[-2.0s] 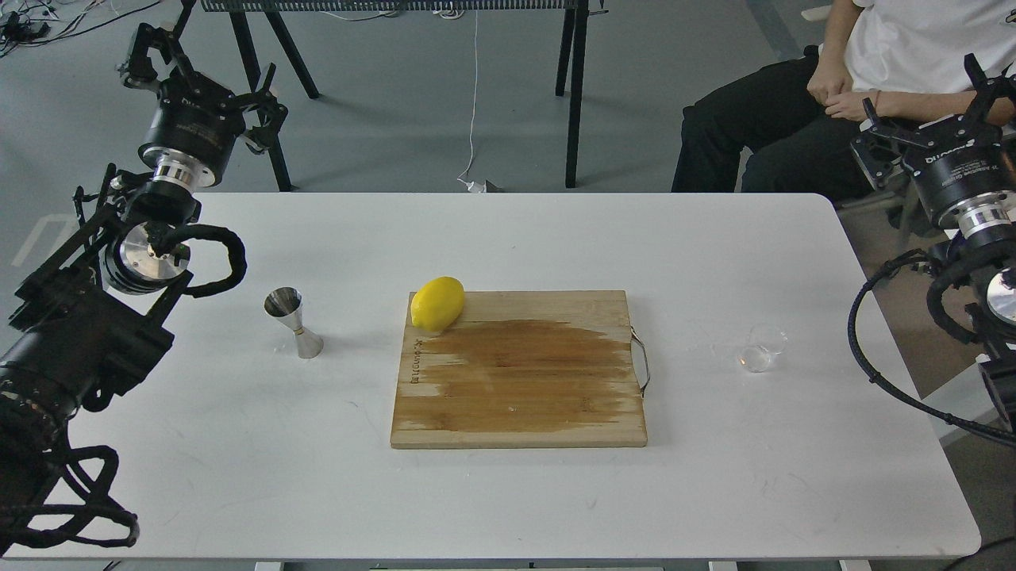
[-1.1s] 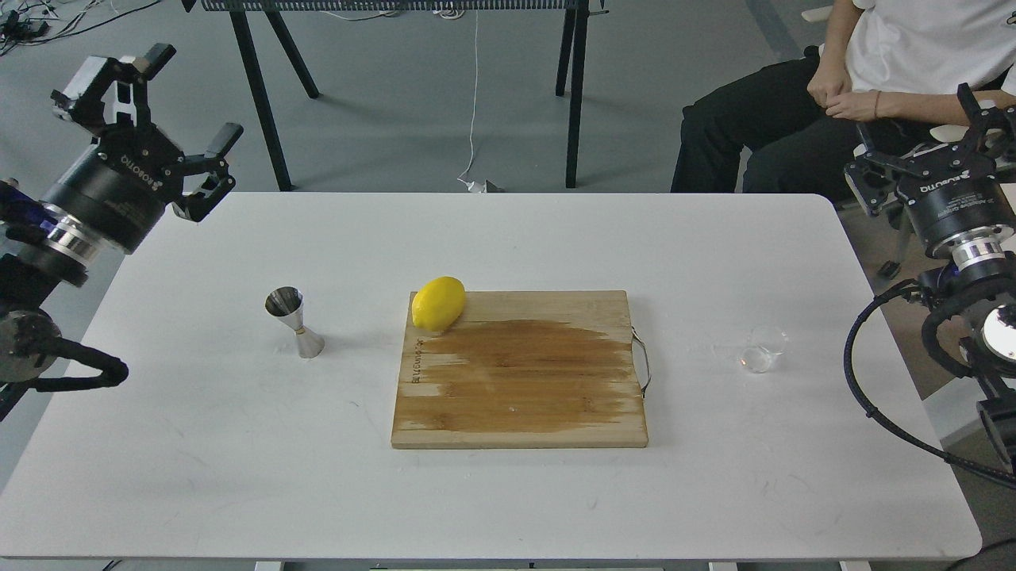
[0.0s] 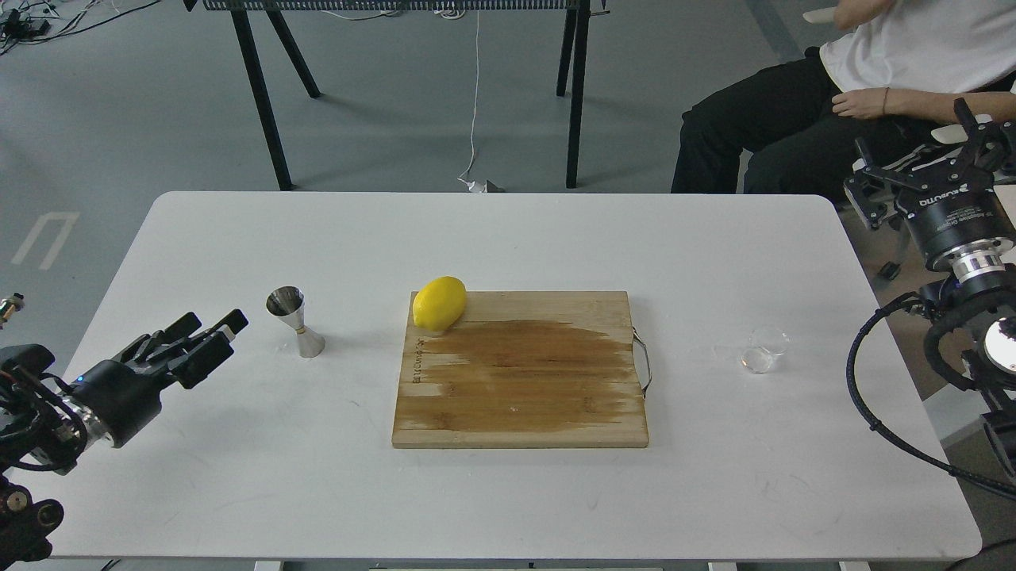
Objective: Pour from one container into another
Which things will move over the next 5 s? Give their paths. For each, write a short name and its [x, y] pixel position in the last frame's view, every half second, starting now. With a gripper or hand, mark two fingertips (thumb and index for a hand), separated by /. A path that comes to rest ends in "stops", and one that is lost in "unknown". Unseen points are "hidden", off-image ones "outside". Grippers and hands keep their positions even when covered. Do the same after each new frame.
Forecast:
steel jigger: [294, 322] [294, 322] [294, 322] [294, 322] [297, 319] [305, 261] [444, 247] [508, 293] [535, 321] [533, 333] [524, 329]
human hand on the left: [846, 16]/[837, 27] outside outside outside outside outside outside outside outside [897, 110]/[885, 123] [892, 122]/[881, 135]
robot's left gripper: [243, 317]/[200, 317] [287, 350]/[237, 335] [321, 344]/[276, 329] [330, 321]/[303, 313] [318, 315]/[308, 312] [320, 278]/[313, 276] [467, 219]/[462, 214] [568, 310]/[564, 303] [568, 332]/[562, 323] [547, 344]/[537, 329] [541, 337]/[528, 320]
robot's right gripper: [959, 102]/[866, 136] [952, 104]/[860, 139] [950, 120]/[860, 153] [955, 120]/[864, 152] [969, 120]/[876, 150] [985, 114]/[889, 144] outside/[926, 143] outside/[928, 152] outside/[941, 158] stops

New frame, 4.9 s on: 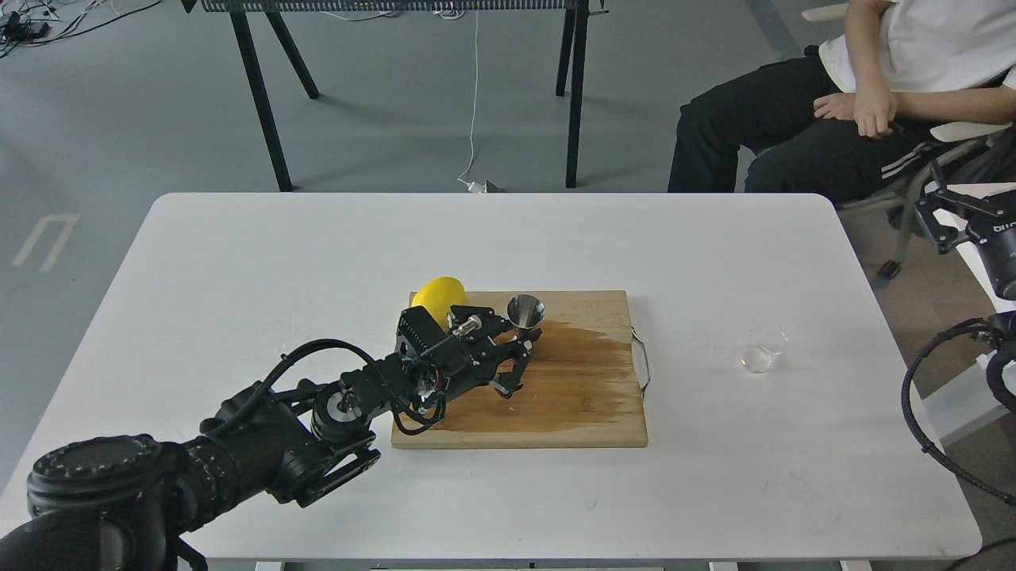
robot's left gripper: [540, 336]/[528, 321] [547, 346]/[522, 315] [550, 360]/[522, 322] [523, 362]/[497, 323] [503, 367]/[476, 328] [429, 343]/[394, 300] [299, 100]/[295, 143] [192, 72]/[265, 123] [170, 88]/[245, 133] [162, 86]/[238, 132] [147, 83]/[224, 129]
robot's right gripper: outside/[943, 158] outside/[942, 159] outside/[942, 160] outside/[945, 165] outside/[958, 167] outside/[981, 174] outside/[995, 222] [954, 294]/[870, 316] [854, 360]/[786, 368] [799, 356]/[741, 363] [781, 348]/[745, 351]

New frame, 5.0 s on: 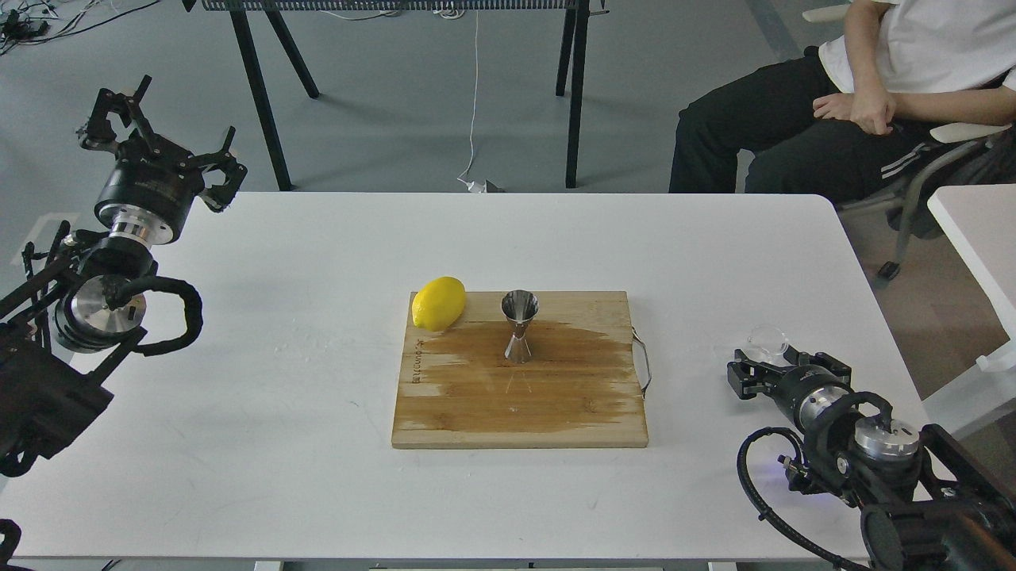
small clear glass cup: [765, 352] [751, 324] [726, 287] [646, 246] [562, 260] [531, 264] [529, 262] [527, 260] [517, 255] [509, 258] [522, 254]
robot's left gripper: [146, 82]/[224, 129] [133, 78]/[212, 125] [127, 75]/[206, 123] [123, 74]/[203, 122] [114, 82]/[194, 129] [112, 83]/[192, 130] [106, 83]/[186, 130] stops
robot's right gripper: [780, 348]/[745, 351] [770, 347]/[746, 349] [724, 279]/[700, 287] [639, 218]/[619, 239] [571, 232]/[560, 256] [538, 235]/[533, 259] [531, 234]/[531, 257] [534, 227]/[535, 249] [523, 224]/[526, 245] [506, 228]/[513, 247] [503, 224]/[512, 240]

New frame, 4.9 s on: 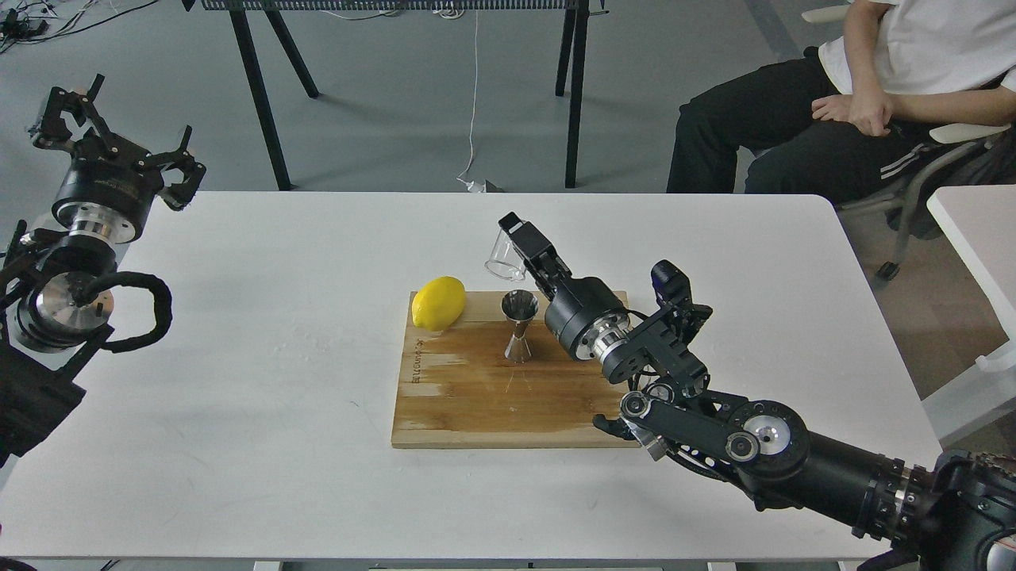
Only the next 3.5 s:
small clear glass cup: [508, 255] [589, 249] [671, 243] [747, 293] [748, 339] stops
robot's right gripper: [506, 222]/[515, 238] [502, 226]/[512, 240] [659, 200]/[648, 223] [755, 285]/[731, 297] [752, 334]/[727, 341] [773, 333]/[716, 350] [791, 266]/[729, 291] [846, 118]/[768, 152]

